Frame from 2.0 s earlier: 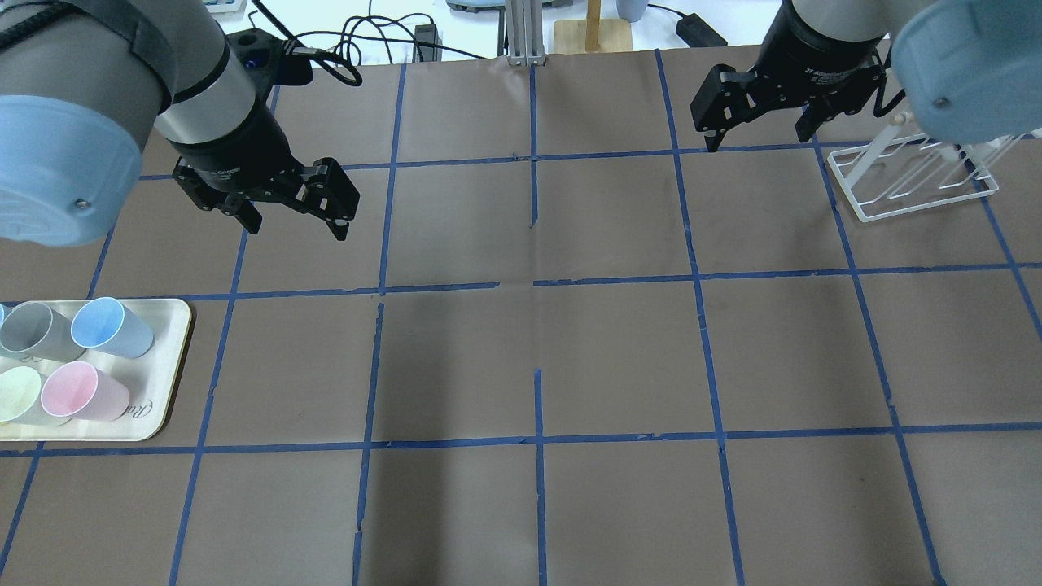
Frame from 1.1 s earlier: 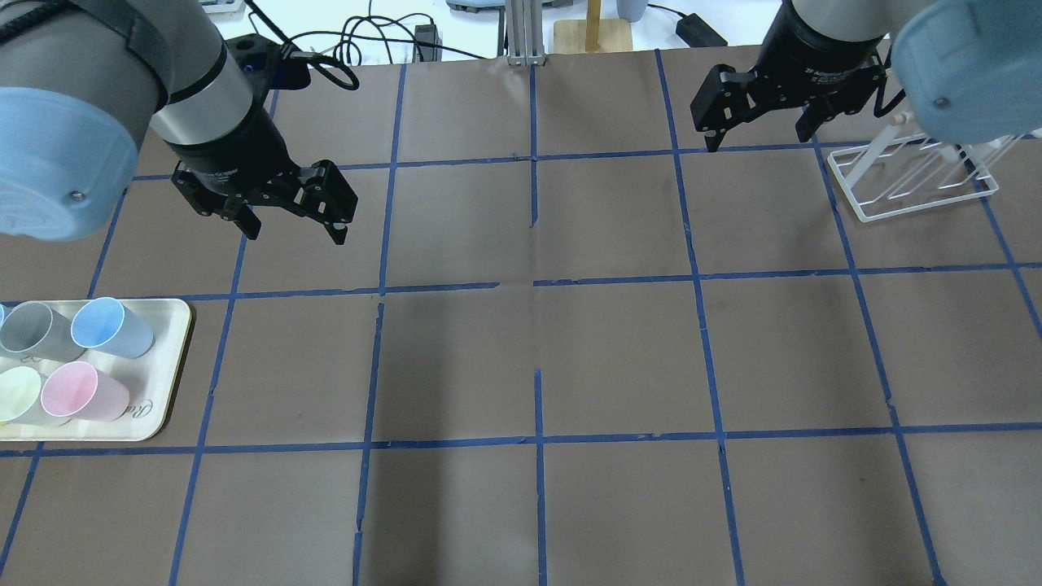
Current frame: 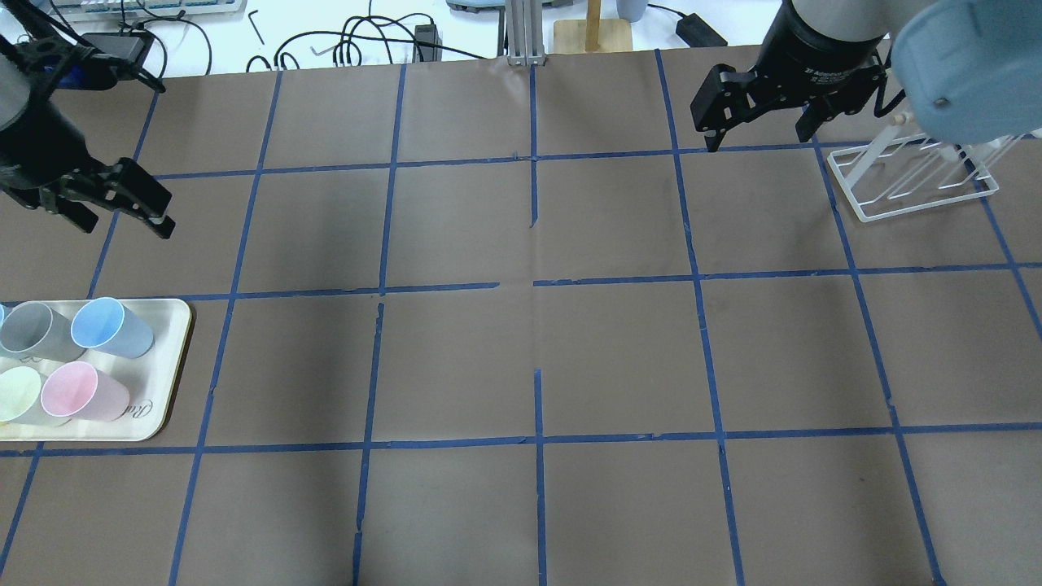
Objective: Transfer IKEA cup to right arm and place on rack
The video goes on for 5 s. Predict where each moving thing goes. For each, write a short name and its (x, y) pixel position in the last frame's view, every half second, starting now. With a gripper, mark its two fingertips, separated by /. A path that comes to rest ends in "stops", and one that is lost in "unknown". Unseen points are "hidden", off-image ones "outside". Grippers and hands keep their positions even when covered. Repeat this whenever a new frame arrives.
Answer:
light blue plastic cup: (112, 327) (112, 327) (112, 327) (112, 327) (112, 327) (112, 327) (127, 314) (180, 270) (233, 226) (307, 185) (408, 150)
robot's left gripper: (98, 226)/(170, 231) (28, 247)/(82, 261) (32, 269)/(72, 292) (50, 276)/(83, 301) (73, 289)/(102, 311) (82, 303)/(108, 324) (96, 319)/(98, 320) (82, 286)/(83, 287) (150, 222)/(151, 222) (317, 198)/(318, 198) (439, 170)/(440, 169)
robot's right gripper: (714, 143)/(797, 134) (713, 143)/(796, 134) (713, 143)/(796, 134) (713, 144)/(796, 134) (714, 146)/(797, 135) (717, 149)/(800, 138) (717, 150)/(800, 139) (716, 148)/(798, 137) (715, 145)/(798, 134) (720, 144)/(801, 128) (735, 142)/(810, 112)

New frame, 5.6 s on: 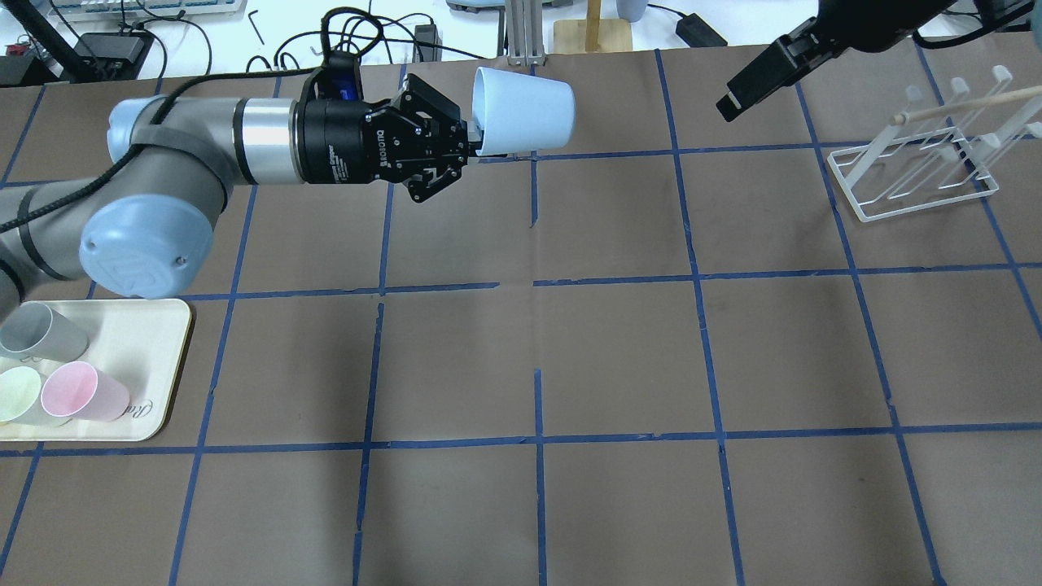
light blue plastic cup: (523, 111) (528, 128) (544, 139) (556, 150) (563, 161) (570, 173) (576, 176) (581, 174) (587, 171) (595, 167) (603, 163)
robot's left gripper: (510, 145)/(510, 143) (518, 161)/(518, 159) (533, 175)/(533, 173) (548, 182)/(548, 180) (557, 201)/(557, 199) (558, 208)/(558, 206) (559, 203)/(559, 201) (564, 199)/(564, 197) (568, 199)/(568, 197) (567, 207)/(568, 179) (547, 229)/(549, 155)
robot's right gripper: (725, 111)/(785, 76) (683, 63)/(728, 14) (662, 104)/(680, 24) (647, 129)/(649, 42) (637, 163)/(632, 76) (625, 186)/(617, 102) (616, 212)/(608, 130) (599, 221)/(591, 141) (588, 216)/(582, 152) (587, 213)/(581, 149) (594, 209)/(588, 147)

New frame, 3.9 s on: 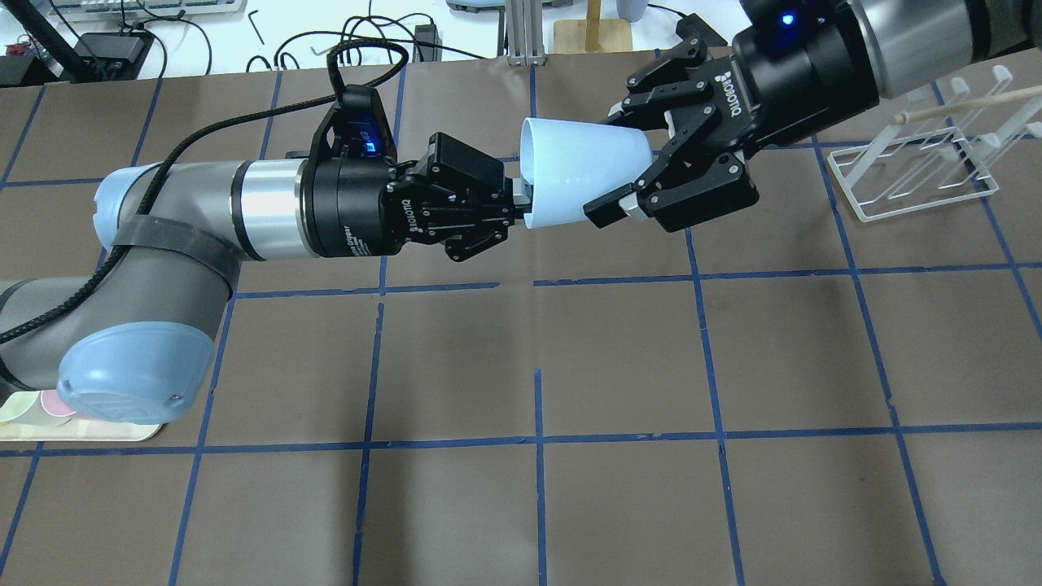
light blue plastic cup: (584, 173) (592, 169) (600, 165) (625, 161) (752, 161) (873, 162) (966, 164) (984, 154) (972, 156) (960, 152) (952, 149)
robot's left gripper: (568, 201)/(568, 199) (568, 201)/(569, 185) (554, 225)/(556, 160) (531, 238)/(540, 165) (462, 237)/(491, 172) (364, 230)/(418, 184) (268, 234)/(340, 214) (247, 237)/(326, 236) stops
robot's right gripper: (591, 219)/(584, 148) (588, 214)/(582, 150) (590, 211)/(584, 148) (620, 207)/(615, 148) (734, 194)/(731, 140) (877, 191)/(875, 139) (991, 182)/(987, 134) (1023, 165)/(1023, 119) (1002, 168)/(1005, 124) (987, 164)/(995, 121) (979, 158)/(987, 114)

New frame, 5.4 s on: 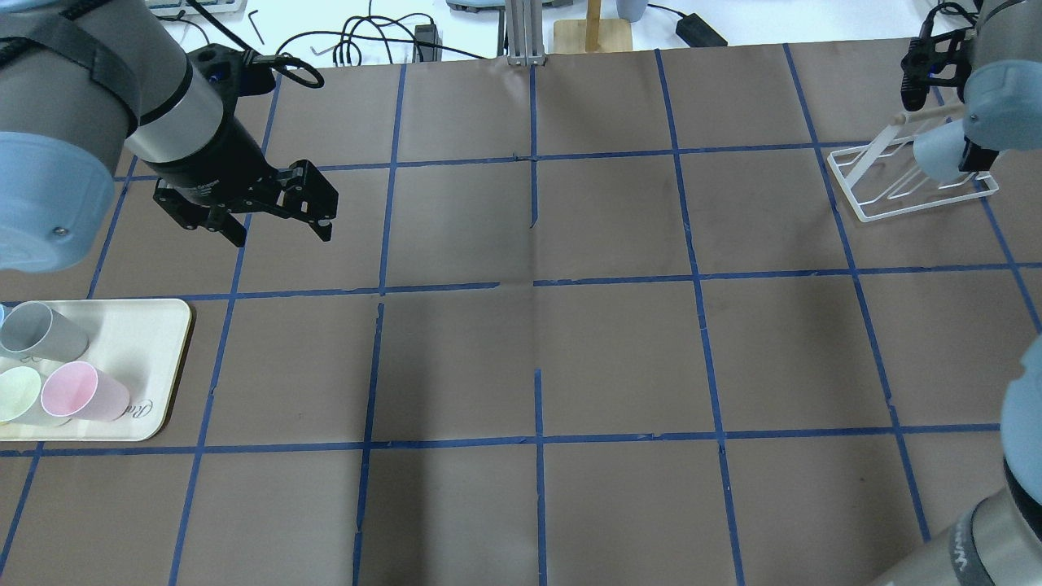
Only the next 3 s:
light blue plastic cup: (946, 151) (940, 160) (933, 168) stops
robot's right gripper: (972, 162)/(980, 119) (973, 163)/(983, 104) (951, 106)/(968, 43) (833, 85)/(876, 21) (730, 103)/(807, 78) (729, 125)/(816, 123) (743, 131)/(831, 135)

